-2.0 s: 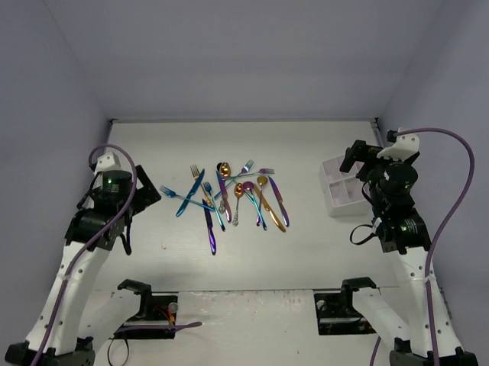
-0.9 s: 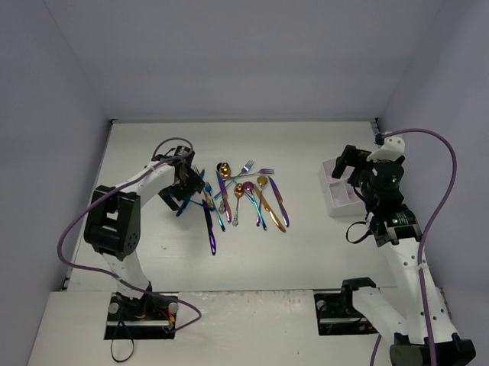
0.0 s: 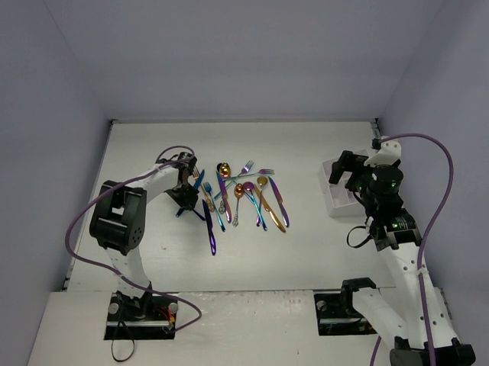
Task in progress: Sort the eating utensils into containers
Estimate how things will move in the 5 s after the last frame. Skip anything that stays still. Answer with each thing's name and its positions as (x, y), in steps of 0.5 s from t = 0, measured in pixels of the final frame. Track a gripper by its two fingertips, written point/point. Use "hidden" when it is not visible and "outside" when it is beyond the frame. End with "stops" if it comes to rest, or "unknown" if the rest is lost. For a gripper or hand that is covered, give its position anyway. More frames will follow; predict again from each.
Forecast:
blue fork: (187, 205) (182, 198) (214, 173) (234, 175) (242, 178) (261, 173) (316, 153) (358, 144) hidden hidden (356, 155)
robot's left gripper: (190, 210)/(193, 207) (181, 204)/(183, 203) (210, 188)/(212, 188) (228, 194)/(231, 195) (236, 194)/(238, 195) (220, 182)/(241, 194) (176, 191)/(202, 193) (172, 204)/(197, 205) (174, 204)/(199, 206) (172, 209)/(197, 209) (173, 195)/(197, 190)
robot's right gripper: (333, 163)/(366, 168) (321, 164)/(352, 166) (280, 150)/(306, 146) (240, 160)/(263, 151) (248, 157)/(253, 155) (262, 153)/(265, 152) (334, 124)/(337, 123) (375, 113)/(377, 113) (378, 121)/(381, 120) (361, 138)/(372, 134) (363, 118)/(396, 118)

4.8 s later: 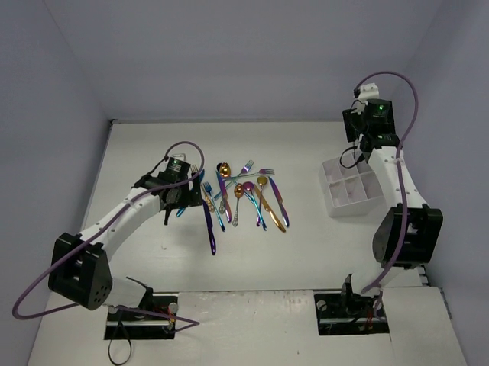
ornate gold fork: (202, 187) (202, 187) (202, 187) (202, 187) (202, 187) (203, 187) (203, 187) (196, 173) (199, 154) (230, 155) (257, 163)
blue knife: (191, 193) (191, 193) (191, 193) (191, 193) (191, 193) (191, 193) (190, 192) (192, 195) (201, 212) (205, 219) (205, 219)
robot's left gripper: (172, 206)/(197, 202) (177, 179)/(197, 174) (184, 176)/(199, 172) (178, 176)/(189, 173) (194, 170)/(202, 168) (195, 172)/(199, 171) (197, 172)/(199, 171) (182, 153)/(184, 153) (179, 136)/(181, 136) (229, 127)/(231, 129) (250, 136)/(252, 138)
robot's right gripper: (357, 131)/(383, 125) (358, 126)/(390, 130) (341, 146)/(370, 150) (329, 153)/(358, 153) (326, 156)/(355, 155) (325, 158)/(354, 156) (321, 159)/(350, 157) (319, 160)/(347, 157) (311, 161)/(338, 154) (270, 160)/(292, 148) (245, 164)/(265, 152)

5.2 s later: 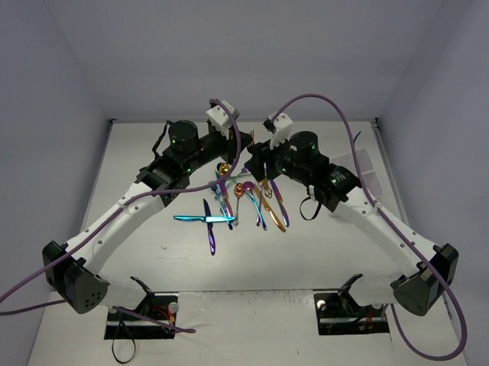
ornate gold fork: (260, 164) (268, 161) (315, 146) (369, 135) hidden hidden hidden hidden (357, 157) stops
robot's left gripper: (251, 137)/(253, 138) (243, 134)/(255, 143) (195, 168)/(220, 174) (171, 198)/(195, 200) (173, 199)/(197, 201) (176, 201)/(200, 204) (187, 190)/(210, 194) (219, 170)/(233, 177) (225, 180)/(233, 184) (228, 183)/(232, 186) (230, 183)/(232, 184)
robot's right gripper: (246, 163)/(258, 156) (257, 157)/(260, 156) (325, 134)/(327, 134) (372, 122)/(374, 123) (366, 133)/(368, 133) (363, 143)/(370, 144) (356, 133)/(375, 136) (350, 147)/(368, 153) (338, 161)/(357, 166) (336, 164)/(355, 169) (330, 166)/(350, 169)

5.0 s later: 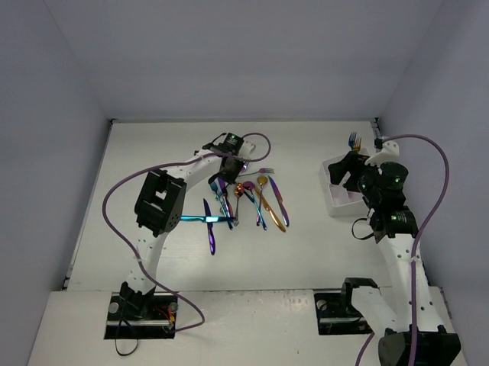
iridescent purple fork: (234, 178) (240, 150) (255, 158) (264, 158) (269, 159) (288, 156) (340, 145) (376, 136) (371, 147) (364, 156) (361, 156)
blue fork: (222, 204) (214, 209) (203, 215) stops
iridescent knife: (225, 197) (235, 196) (240, 200) stops
robot's left gripper: (230, 183)/(232, 184) (237, 157)/(238, 158) (251, 168)/(253, 169) (264, 166)/(266, 167) (265, 172)/(267, 174) (259, 169)/(270, 176) (211, 189)/(230, 196) (184, 207)/(205, 208) (179, 208)/(199, 207) (180, 215)/(200, 210) (189, 211)/(202, 203)
robot's right gripper: (330, 166)/(350, 169) (313, 160)/(333, 160) (289, 153)/(309, 151) (272, 151)/(289, 148) (273, 148)/(282, 146) (279, 145)/(282, 144) (346, 126)/(349, 126) (380, 117)/(384, 116) (376, 131)/(379, 130) (365, 133)/(387, 133) (360, 134)/(384, 139)

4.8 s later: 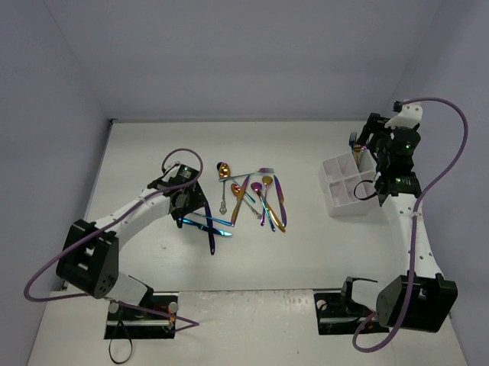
blue fork: (202, 216) (202, 216) (203, 214) (205, 205) (233, 182) (253, 187) (258, 186) (271, 171) (326, 150) (366, 139) (369, 148)
robot's left gripper: (184, 214)/(201, 205) (191, 216)/(201, 209) (194, 213)/(199, 210) (199, 202)/(201, 201) (230, 175)/(232, 174) (257, 176)/(260, 177) (263, 173)/(265, 174) (259, 172)/(267, 176) (207, 187)/(232, 195) (182, 195)/(210, 200) (183, 196)/(212, 202)
robot's right gripper: (365, 127)/(389, 131) (353, 142)/(377, 147) (345, 145)/(370, 148) (336, 148)/(361, 148) (304, 146)/(325, 140) (263, 154)/(280, 145) (256, 158)/(268, 151) (265, 152)/(267, 151) (337, 120)/(340, 120) (381, 114)/(384, 114) (377, 125)/(380, 124)

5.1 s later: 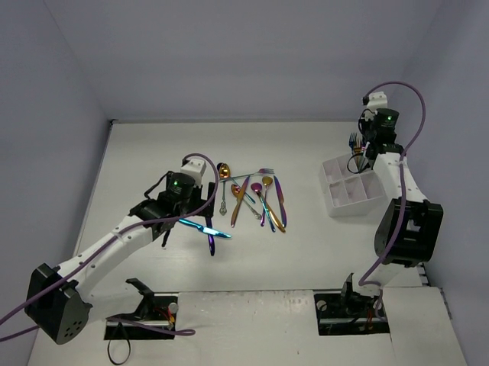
iridescent fork: (248, 175) (248, 175) (248, 175) (248, 175) (248, 173) (247, 168) (247, 153) (258, 138) (277, 147) (283, 151) (283, 151)
robot's left gripper: (184, 197)/(213, 203) (197, 184)/(223, 195) (222, 166)/(237, 181) (232, 169)/(237, 176) (235, 175)/(239, 181) (239, 174)/(240, 175) (241, 159)/(242, 160) (264, 153)/(266, 155) (272, 158)/(274, 159) (276, 161)/(278, 162) (277, 165)/(279, 167)
robot's right gripper: (371, 133)/(376, 132) (363, 128)/(388, 127) (358, 132)/(384, 136) (339, 145)/(364, 148) (334, 150)/(359, 152) (331, 152)/(356, 153) (324, 150)/(348, 151) (302, 134)/(324, 138) (286, 132)/(307, 138) (290, 132)/(302, 137) (292, 133)/(294, 134)

